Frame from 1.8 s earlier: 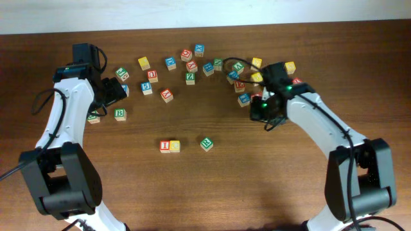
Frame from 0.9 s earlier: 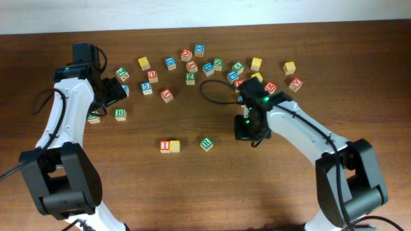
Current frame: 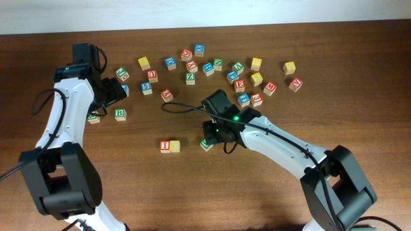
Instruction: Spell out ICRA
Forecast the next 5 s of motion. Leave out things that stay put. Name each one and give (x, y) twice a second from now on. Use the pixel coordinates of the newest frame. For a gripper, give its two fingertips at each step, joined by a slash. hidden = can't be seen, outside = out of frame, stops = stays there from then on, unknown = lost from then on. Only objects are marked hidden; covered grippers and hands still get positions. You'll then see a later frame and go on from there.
green R letter block: (207, 144) (207, 144) (204, 146) (201, 147) (199, 148) (197, 148) (197, 148) (189, 149) stops
robot's right gripper: (213, 132)/(213, 132) (217, 136)/(217, 136) (211, 143)/(211, 143) (206, 147)/(206, 147) (207, 150)/(209, 150) (198, 144)/(200, 145) (207, 142)/(209, 142) (196, 151)/(198, 151) (197, 151)/(199, 151) (193, 164)/(193, 164) (194, 159)/(194, 159)

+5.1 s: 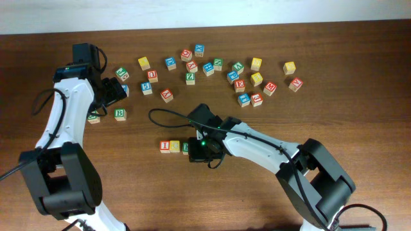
robot's right gripper: (193, 158)/(193, 158) (192, 160)/(192, 159) (189, 159)/(189, 159) (189, 156)/(190, 156) (189, 155)/(189, 155) (201, 164)/(206, 163) (203, 137)/(203, 137) (201, 135)/(201, 135) (198, 141)/(198, 141) stops

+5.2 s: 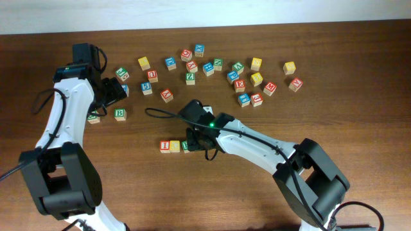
robot's right gripper: (198, 141)/(198, 141) (196, 147)/(196, 147) (195, 147)/(196, 147) (193, 148)/(194, 148) (192, 146)/(193, 146) (197, 144)/(198, 144) (194, 144)/(195, 144) (193, 144)/(193, 144) (192, 143)/(192, 143) (194, 147)/(194, 147) (191, 149)/(192, 149)

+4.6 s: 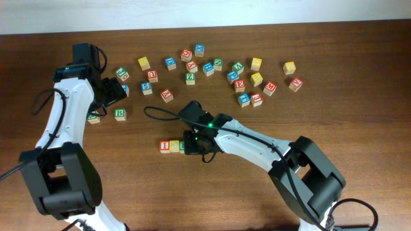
robot's right gripper: (193, 148)/(193, 148) (191, 149)/(192, 149) (200, 159)/(200, 159) (189, 168)/(190, 168) (182, 158)/(183, 158) (181, 157)/(181, 157) (198, 169)/(198, 169) (236, 75)/(268, 75) (289, 71)/(318, 78) (290, 75)/(303, 79) (290, 76)/(303, 81)

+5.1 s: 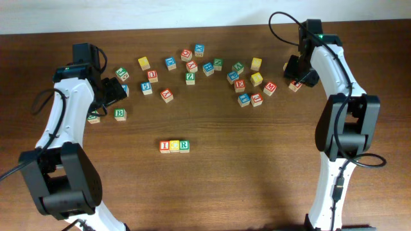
red A letter block: (295, 85) (295, 85) (295, 85) (296, 86) (297, 83) (249, 107) (223, 143) (223, 143) (223, 143) hidden (222, 142)
robot's right gripper: (290, 78)/(303, 83) (289, 83)/(302, 88) (290, 84)/(300, 88) (293, 83)/(299, 85) (296, 74)/(301, 75) (230, 111)/(235, 109) (221, 146)/(224, 143) (205, 133)/(230, 118) (218, 138)/(246, 140) (215, 146)/(231, 148) (213, 142)/(230, 146)

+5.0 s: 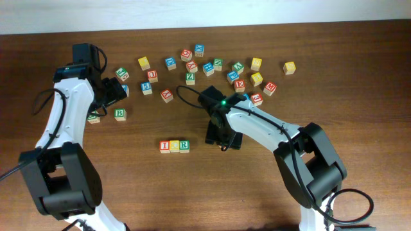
robot's right gripper: (213, 142)/(230, 146) (215, 140)/(225, 142) (214, 137)/(221, 139) (208, 134)/(228, 138) (225, 111)/(252, 117) (227, 110)/(254, 116) (227, 110)/(254, 116) (227, 110)/(254, 116) (227, 110)/(254, 116) (232, 119)/(241, 121) (207, 133)/(228, 135)

